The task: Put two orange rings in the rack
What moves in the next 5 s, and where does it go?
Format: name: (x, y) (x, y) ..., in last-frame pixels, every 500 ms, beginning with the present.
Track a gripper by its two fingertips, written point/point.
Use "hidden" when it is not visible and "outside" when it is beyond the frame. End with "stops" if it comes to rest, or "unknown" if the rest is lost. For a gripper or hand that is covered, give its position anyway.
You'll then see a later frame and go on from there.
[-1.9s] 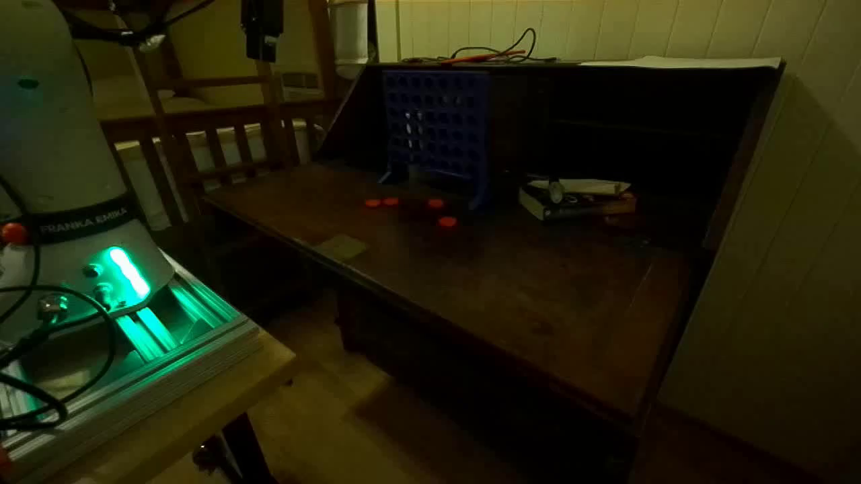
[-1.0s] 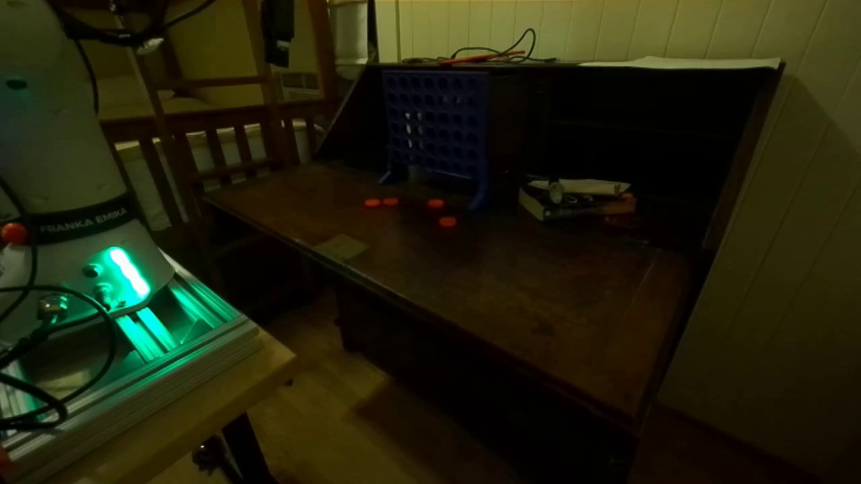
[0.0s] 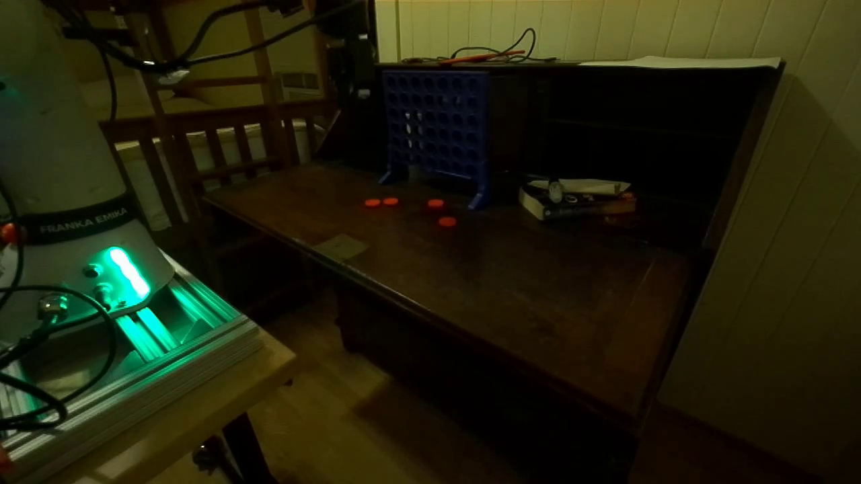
gripper: (365, 113)/(348, 109) (370, 149)/(358, 140) (370, 148)/(358, 139) (383, 150)/(370, 141) (432, 167)/(407, 156) (457, 185)/(424, 173) (459, 190)/(426, 178) (459, 190)/(426, 178) (466, 190)/(430, 181) (462, 205)/(426, 194) (464, 216)/(435, 207)

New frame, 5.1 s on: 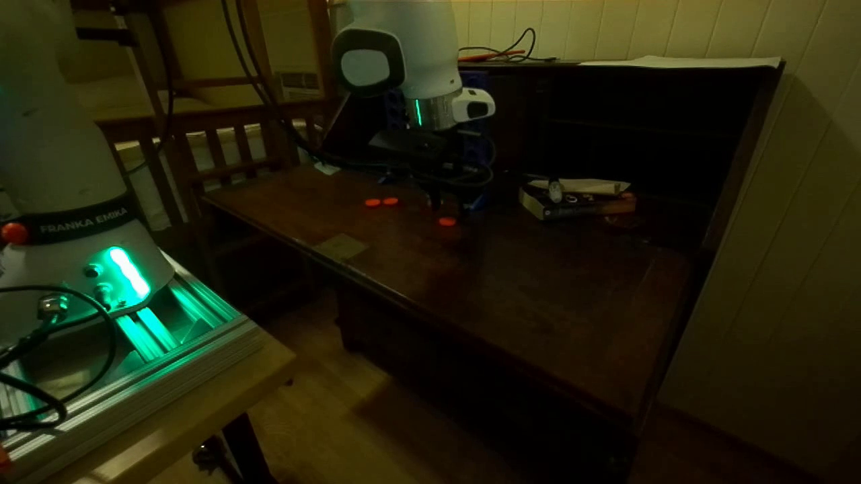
orange ring: (447, 222) (447, 222) (447, 222) (447, 222) (451, 223) (451, 228) (450, 230) (427, 248) (382, 288) hidden hidden
gripper: (464, 217)/(437, 209) (464, 221)/(444, 215) (467, 222)/(447, 216) (470, 224)/(443, 216) (468, 225)/(447, 219) (465, 225)/(453, 222) (469, 232)/(440, 225) (461, 228)/(447, 225) (454, 226)/(454, 226) (463, 224)/(443, 217) (467, 209)/(431, 194)

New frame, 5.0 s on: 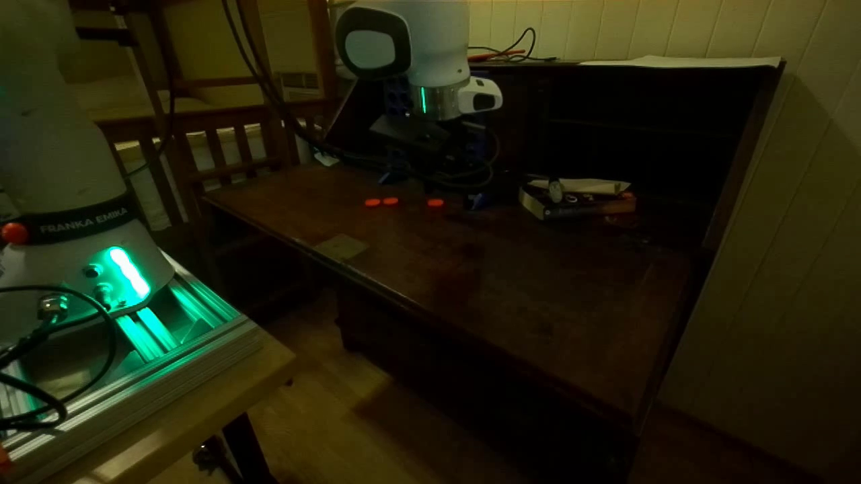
gripper: (467, 209)/(431, 194) (448, 201)/(416, 187) (425, 196)/(397, 184) (410, 194)/(386, 183) (408, 193)/(385, 182) (403, 197)/(385, 188) (402, 203)/(384, 194) (397, 204)/(389, 199) stops

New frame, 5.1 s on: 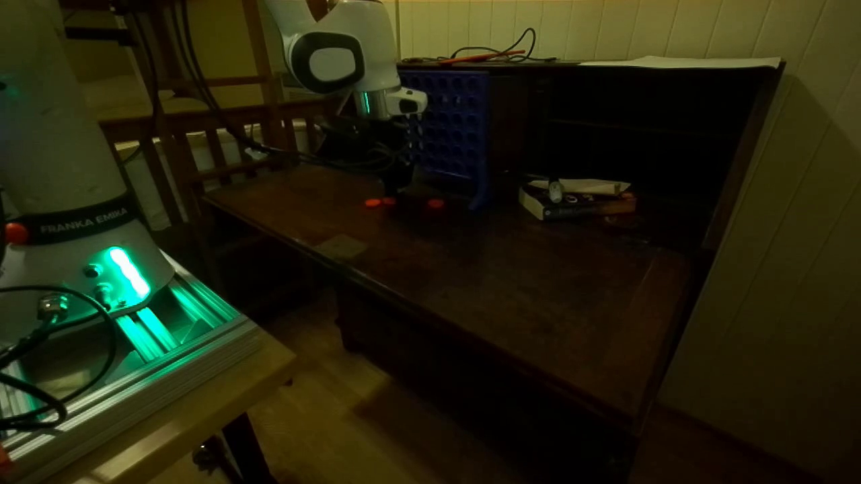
orange ring: (389, 202) (408, 180) (423, 146) (438, 111) (446, 89) (452, 71) (458, 54) (460, 49) (464, 44) (472, 50) (476, 54)
gripper: (400, 200)/(392, 196) (419, 180)/(409, 175) (439, 146)/(427, 143) (453, 108)/(440, 106) (457, 74)/(443, 73) (463, 55)/(449, 55) (470, 43)/(455, 44) (471, 42)/(457, 43) (474, 36)/(459, 38) (480, 43)/(465, 45) (485, 48)/(470, 49)

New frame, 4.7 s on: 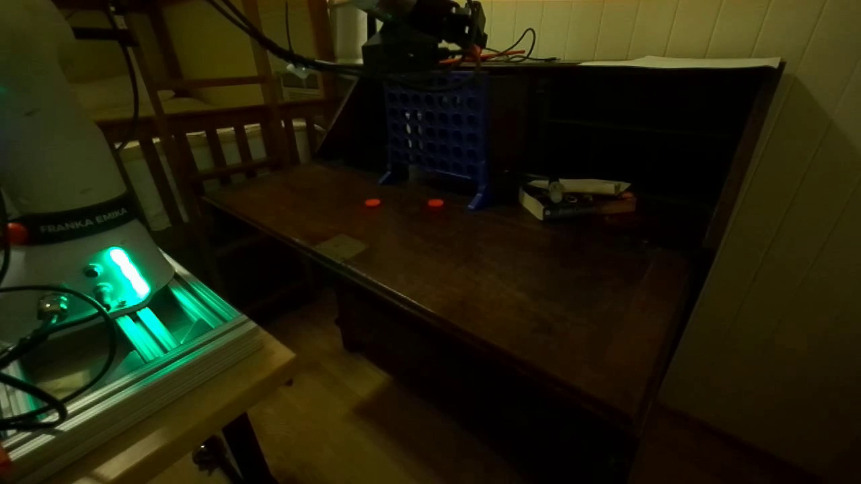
orange ring: (475, 51) (477, 55) (477, 58) (476, 60) (475, 61) (475, 62) (476, 63) (478, 79) (476, 117) (474, 156) (474, 173)
gripper: (483, 45)/(468, 46) (485, 49)/(470, 51) (483, 54)/(469, 56) (483, 56)/(469, 58) (484, 57)/(469, 60) (484, 59)/(469, 62) (485, 59)/(471, 62) (487, 60)/(473, 62) (487, 59)/(473, 62) (495, 54)/(462, 59) (502, 42)/(462, 48)

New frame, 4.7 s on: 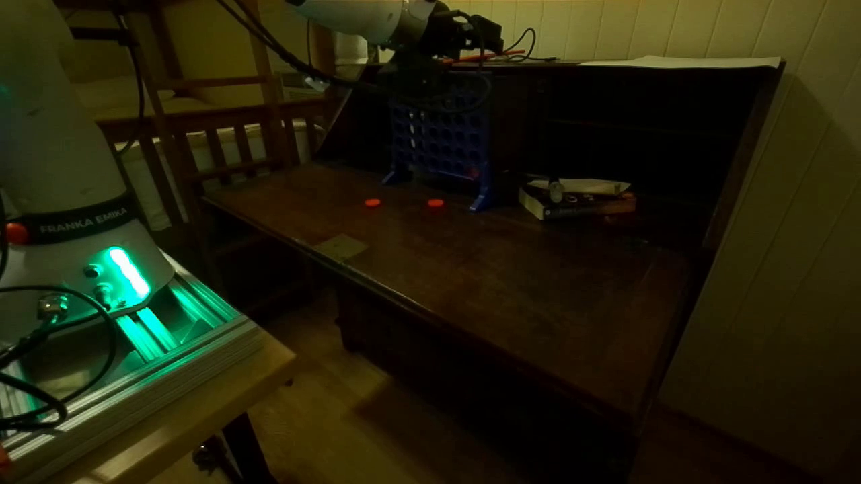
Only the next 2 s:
gripper: (498, 51)/(459, 56) (505, 32)/(464, 37) (506, 26)/(462, 30) (487, 62)/(443, 62) (469, 86)/(422, 82)

